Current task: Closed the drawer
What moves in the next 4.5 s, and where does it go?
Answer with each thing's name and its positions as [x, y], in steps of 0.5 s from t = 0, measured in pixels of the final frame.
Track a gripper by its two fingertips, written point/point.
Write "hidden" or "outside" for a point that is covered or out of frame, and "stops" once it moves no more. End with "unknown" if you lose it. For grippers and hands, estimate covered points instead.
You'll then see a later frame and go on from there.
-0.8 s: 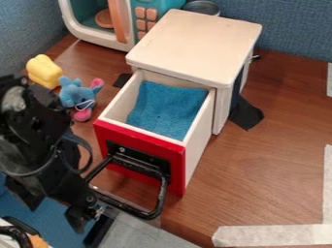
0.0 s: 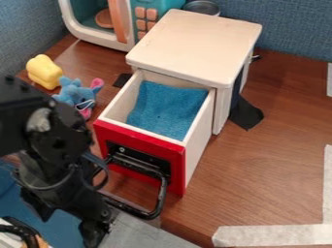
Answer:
red-front drawer with black handle: [154, 137] [154, 137] [154, 137] [157, 132] [163, 124] [169, 115] [174, 106] [180, 97] [184, 92] [187, 86]
blue cloth: [166, 110] [166, 110] [166, 110] [169, 106] [173, 99] [178, 92] [183, 84] [187, 77] hidden hidden
black robot gripper: [45, 221]/[91, 246] [55, 218]/[100, 242] [65, 214]/[108, 237] [69, 207]/[112, 228] [77, 196]/[119, 215] [84, 189]/[124, 208] [92, 175]/[131, 192] [97, 163]/[135, 178] [102, 158]/[140, 171] [108, 152]/[145, 164]

